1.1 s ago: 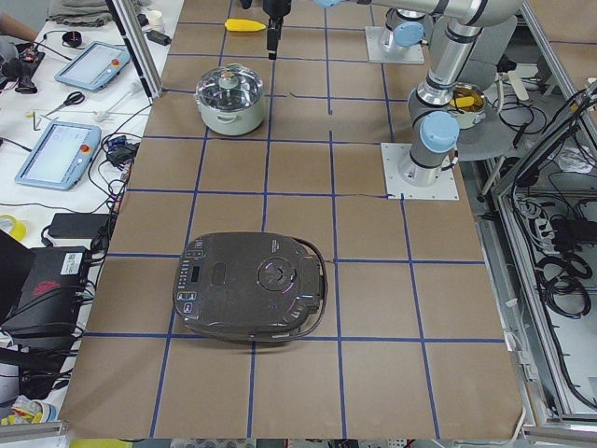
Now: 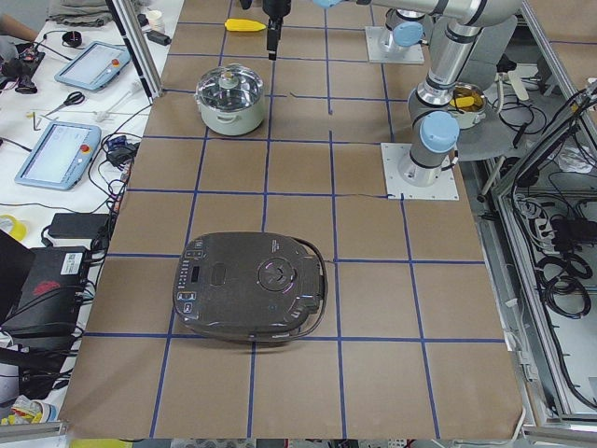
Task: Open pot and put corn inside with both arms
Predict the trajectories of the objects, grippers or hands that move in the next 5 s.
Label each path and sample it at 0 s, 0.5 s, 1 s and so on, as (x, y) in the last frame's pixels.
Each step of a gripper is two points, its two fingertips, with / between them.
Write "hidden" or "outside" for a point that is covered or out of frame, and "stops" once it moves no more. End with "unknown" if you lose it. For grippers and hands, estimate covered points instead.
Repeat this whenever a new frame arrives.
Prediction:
glass pot lid: (229, 87) (229, 87) (229, 87) (229, 87) (229, 87) (229, 87) (229, 87) (230, 83) (230, 80) (225, 105) (235, 140)
left gripper: outside outside outside outside outside (245, 28)/(245, 21) (245, 29)/(245, 22) (245, 27)/(245, 21) (244, 24)/(244, 18) (241, 30)/(241, 24) (238, 47)/(238, 41)
right gripper: (272, 60)/(272, 52) (272, 60)/(272, 52) (258, 64)/(258, 56) (241, 68)/(241, 61) (229, 74)/(229, 66) (226, 81)/(227, 73) (226, 85)/(226, 78) (227, 82)/(227, 76) (227, 78)/(227, 72) (223, 102)/(223, 96) (233, 138)/(233, 131)

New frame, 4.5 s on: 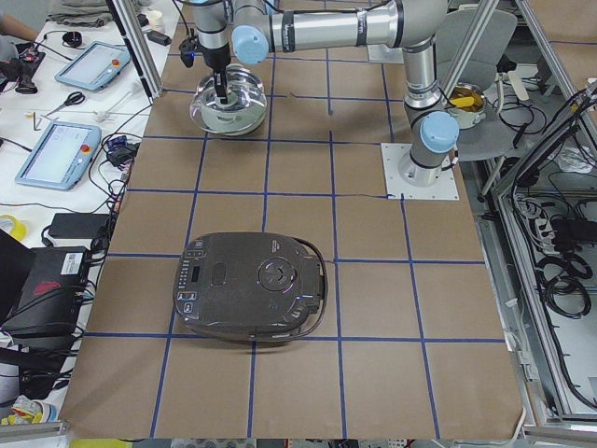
glass pot lid: (225, 105) (236, 140) (246, 175) (253, 192) stops
yellow corn cob: hidden hidden hidden (232, 76) (231, 86) (230, 96) (229, 103) stops
left gripper: (241, 30)/(241, 24) (238, 47)/(238, 41) (235, 64)/(235, 57) (233, 79)/(233, 71) (233, 70)/(234, 63) (233, 62)/(234, 55) (233, 57)/(234, 49) outside outside outside outside
right gripper: (223, 103)/(223, 96) (233, 138)/(233, 131) (244, 173)/(244, 166) (249, 190)/(250, 183) (249, 190)/(250, 182) (248, 190)/(249, 181) (249, 176)/(250, 166) (253, 138)/(253, 129) (257, 102)/(257, 93) (270, 84)/(270, 75) (277, 73)/(277, 64)

